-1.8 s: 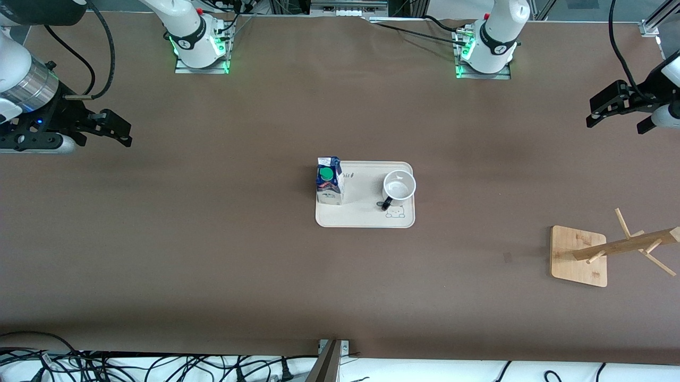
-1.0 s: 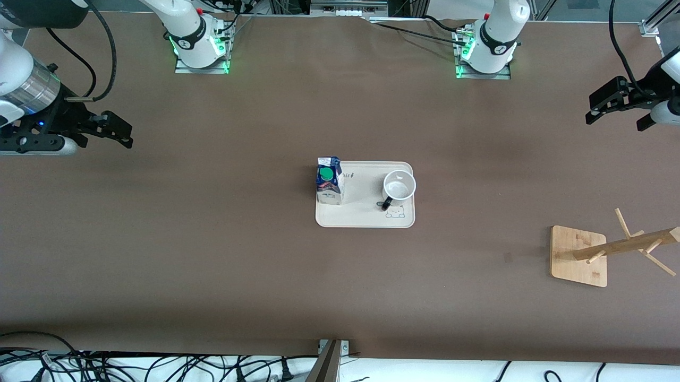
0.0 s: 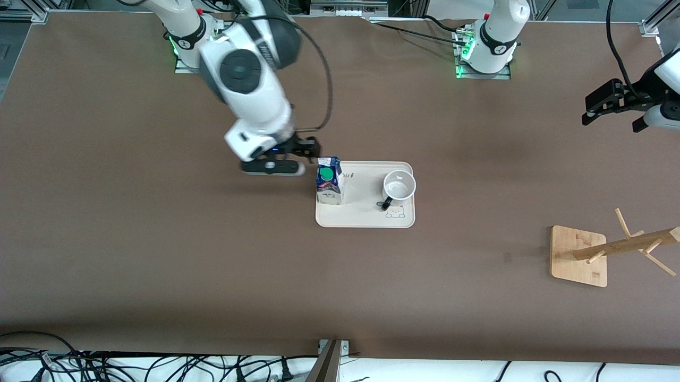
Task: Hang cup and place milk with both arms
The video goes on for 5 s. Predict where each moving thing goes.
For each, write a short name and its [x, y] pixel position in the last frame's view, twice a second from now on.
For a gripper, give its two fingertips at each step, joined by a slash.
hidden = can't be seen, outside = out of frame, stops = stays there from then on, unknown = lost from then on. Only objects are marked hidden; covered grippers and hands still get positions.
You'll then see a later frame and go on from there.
blue and white milk carton: [329, 180] [329, 180] [328, 182] [315, 184] [228, 197] [210, 195] [194, 193] [189, 190] stops
robot's left gripper: [585, 122]/[632, 128] [582, 124]/[628, 131] [561, 143]/[603, 149] [500, 160]/[536, 170] [438, 165]/[469, 181] [392, 180]/[419, 197] [399, 177]/[426, 193] [381, 164]/[409, 178] [366, 173]/[392, 186] [365, 168]/[390, 180] [371, 169]/[394, 180]
robot's right gripper: [275, 159]/[309, 160] [308, 162]/[340, 166] [318, 168]/[344, 171] [318, 172]/[328, 173] [218, 186]/[229, 185] [175, 184]/[185, 182] [178, 186]/[192, 184] [165, 186]/[195, 183] [139, 183]/[173, 179] [86, 152]/[126, 148] [62, 136]/[105, 133]

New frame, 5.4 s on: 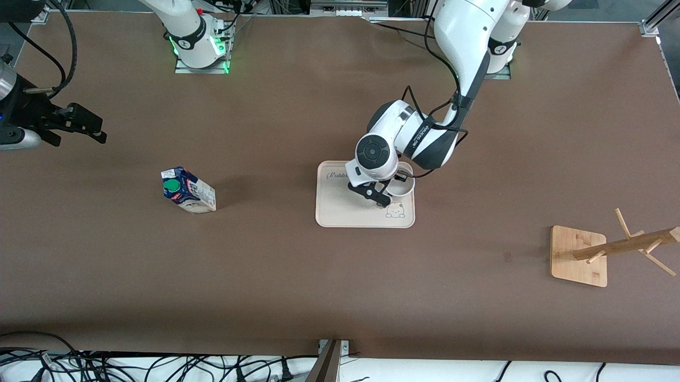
white smiley mug with black handle: [398, 185] [407, 193] [469, 218] [548, 230] [604, 230] [624, 233] [623, 236] [629, 237] [632, 247] [634, 258] [625, 249]
robot's left gripper: [383, 171]/[392, 175] [383, 179]/[385, 180] [458, 204]/[461, 205] [539, 219]/[542, 219] [591, 223]/[593, 222] [616, 228]/[617, 228] [608, 232]/[610, 232] [623, 231]/[625, 231] [617, 231]/[623, 230] [621, 206]/[647, 206] [615, 152]/[657, 156]

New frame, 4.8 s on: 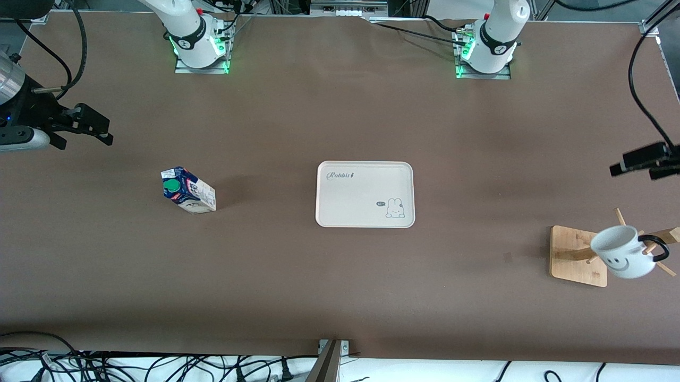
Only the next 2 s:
robot's left gripper: [613, 171]/[650, 174] [611, 143]/[655, 147] [592, 141]/[636, 148] [600, 119]/[643, 126] [593, 117]/[638, 124]

